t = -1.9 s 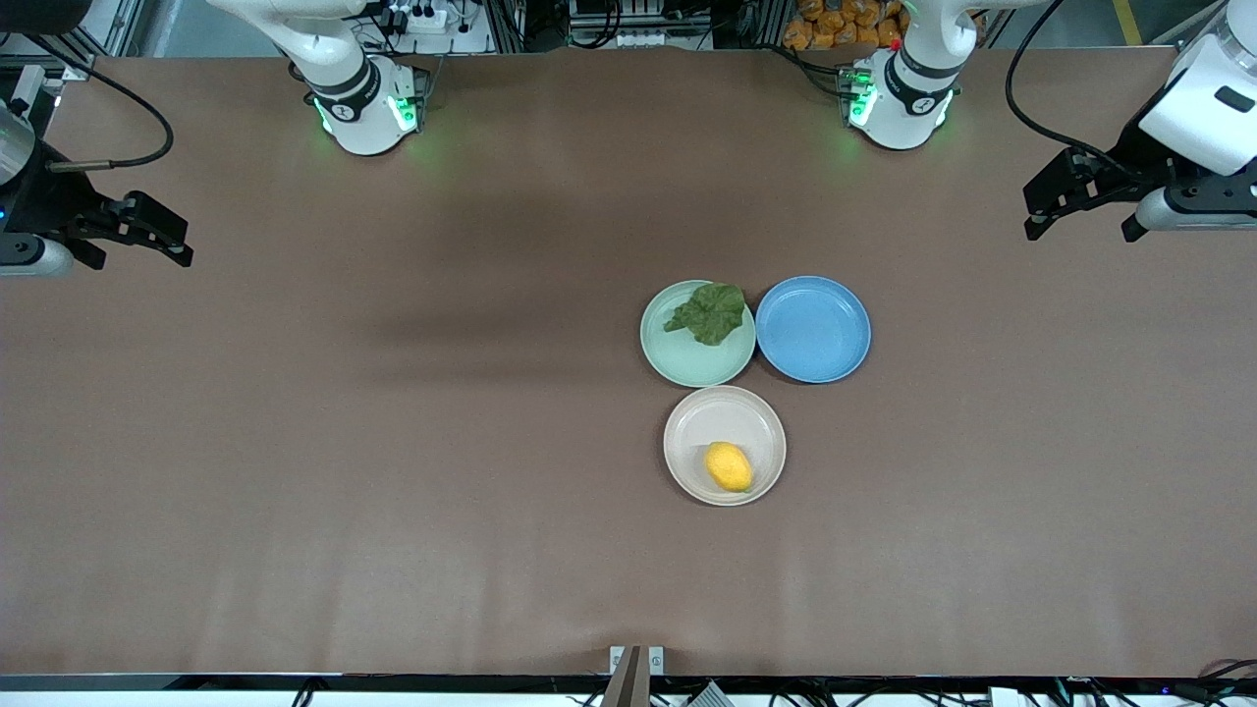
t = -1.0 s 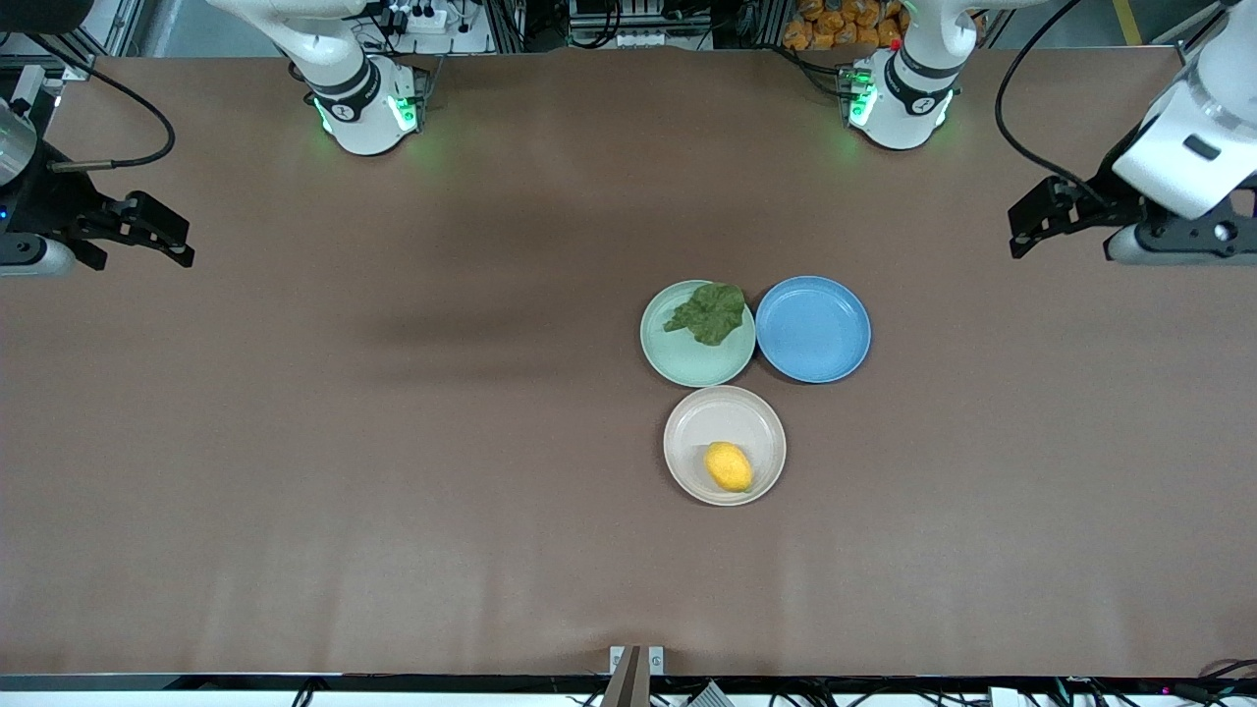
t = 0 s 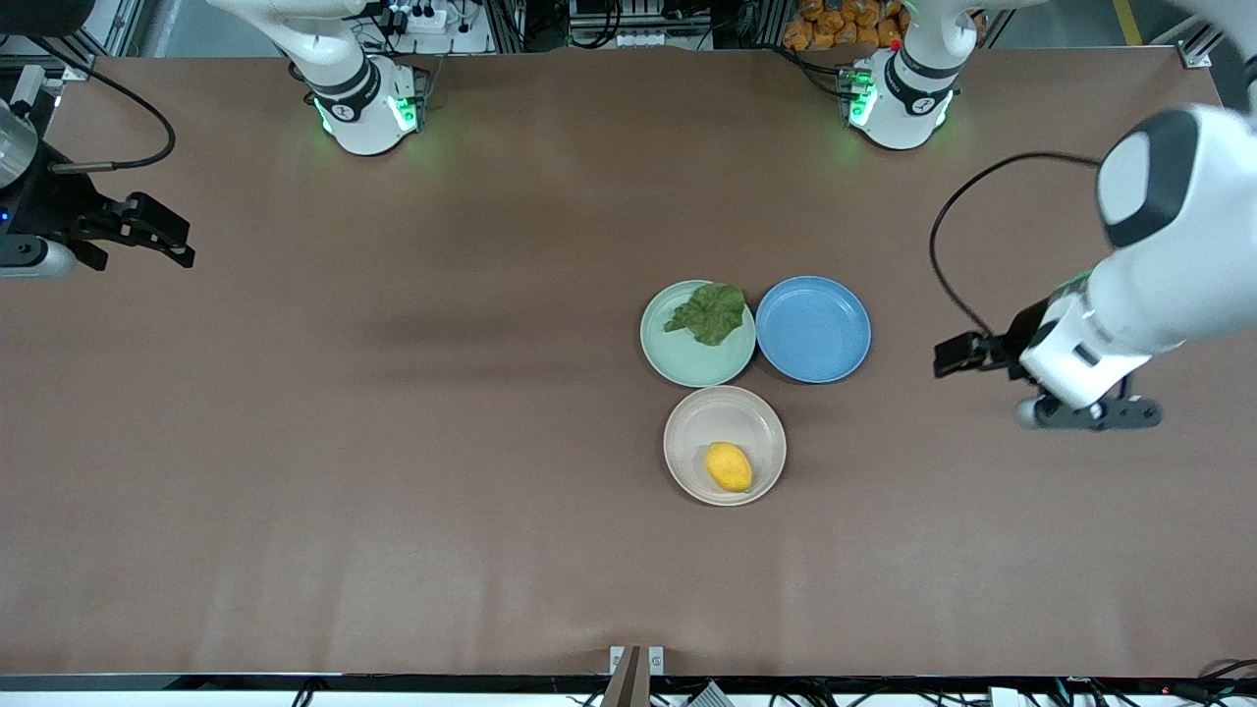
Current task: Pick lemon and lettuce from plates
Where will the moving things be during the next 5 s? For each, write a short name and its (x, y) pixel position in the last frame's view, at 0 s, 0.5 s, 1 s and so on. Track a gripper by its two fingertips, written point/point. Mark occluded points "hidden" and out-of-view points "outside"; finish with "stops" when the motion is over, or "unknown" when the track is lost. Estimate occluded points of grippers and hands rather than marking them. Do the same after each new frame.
yellow lemon: (729, 467) (729, 467) (729, 467) (729, 467) (729, 467) (729, 467) (729, 467) (735, 475) (795, 475) (912, 455) (984, 431)
robot's left gripper: (936, 373)/(1004, 374) (889, 421)/(947, 418) (837, 460)/(891, 450) (759, 476)/(806, 455) (722, 474)/(762, 444) (709, 481)/(746, 451) (717, 487)/(742, 466) (723, 498)/(748, 477) (788, 501)/(815, 478) (904, 478)/(937, 461) (976, 449)/(1016, 442)
robot's right gripper: (109, 263)/(189, 260) (108, 263)/(188, 261) (108, 265)/(188, 262) (118, 267)/(198, 263) (111, 266)/(191, 263) (103, 266)/(183, 264) (111, 266)/(190, 263) (121, 268)/(201, 264) (160, 272)/(238, 266) (289, 287)/(360, 290) (486, 295)/(547, 308)

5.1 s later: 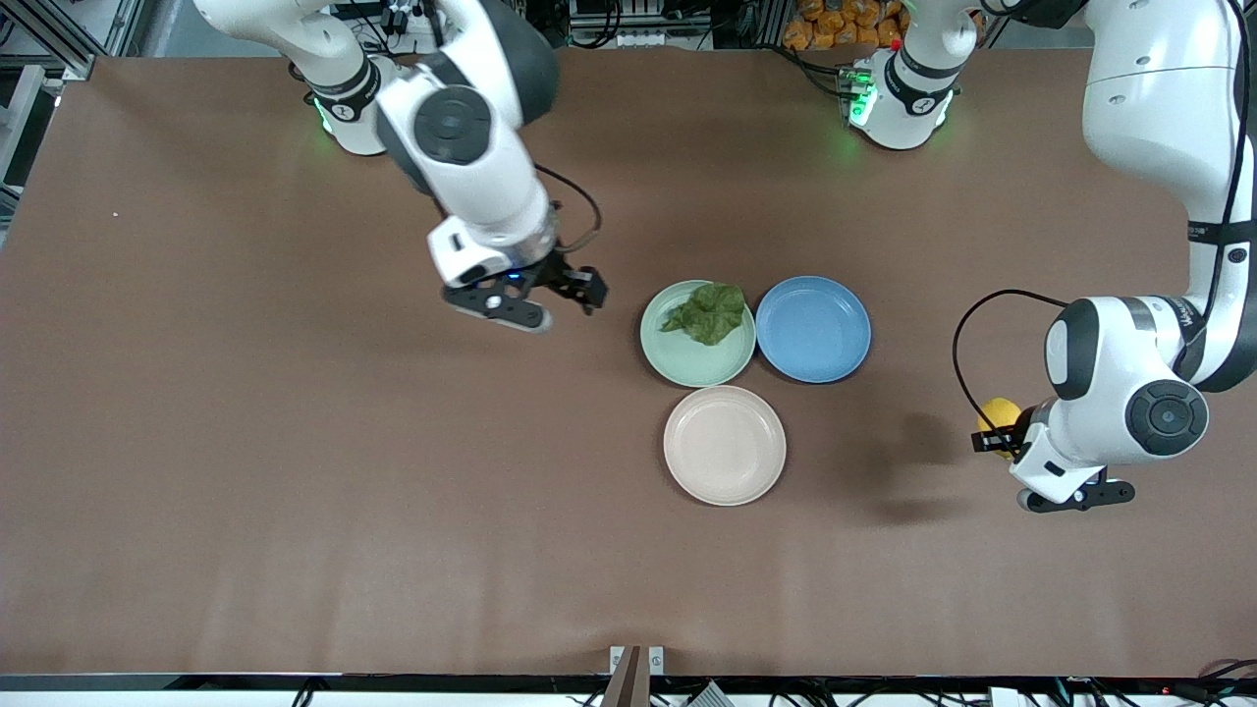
green lettuce leaf: (707, 312) (707, 312) (706, 313) (706, 314) (698, 317) (602, 349) (507, 381) (425, 409) (381, 428) (338, 446) (338, 464)
robot's left gripper: (983, 443)/(1022, 437) (978, 428)/(1032, 422) (967, 431)/(1027, 423) (986, 420)/(1043, 408) (952, 385)/(1006, 373) (938, 358)/(992, 347) (912, 341)/(968, 334) (919, 348)/(979, 344) (952, 317)/(1019, 312) (991, 274)/(1067, 268) (1017, 238)/(1099, 233)
robot's right gripper: (526, 292)/(585, 308) (612, 286)/(660, 312) (651, 291)/(695, 317) (674, 305)/(715, 330) (690, 312)/(716, 326) (685, 326)/(686, 326) (583, 374)/(584, 375) (387, 417)/(388, 417) (307, 426)/(308, 426) (315, 451)/(326, 456) (257, 446)/(304, 468)

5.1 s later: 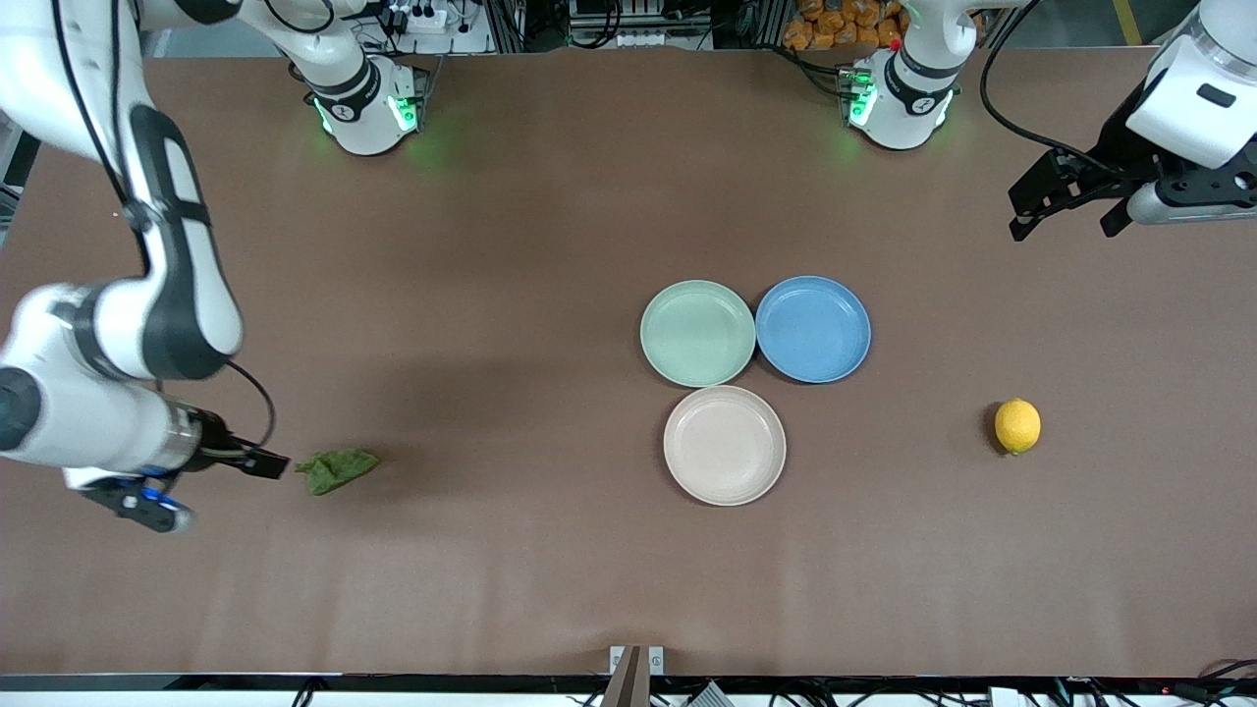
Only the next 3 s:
robot's left gripper: (1016, 236)/(1099, 231) (1027, 221)/(1112, 216) (1040, 202)/(1130, 206) stops
robot's right gripper: (225, 439)/(278, 464) (101, 417)/(174, 423) (21, 339)/(104, 343) outside/(82, 310) outside/(75, 291) (64, 298)/(143, 296) (84, 291)/(162, 288)

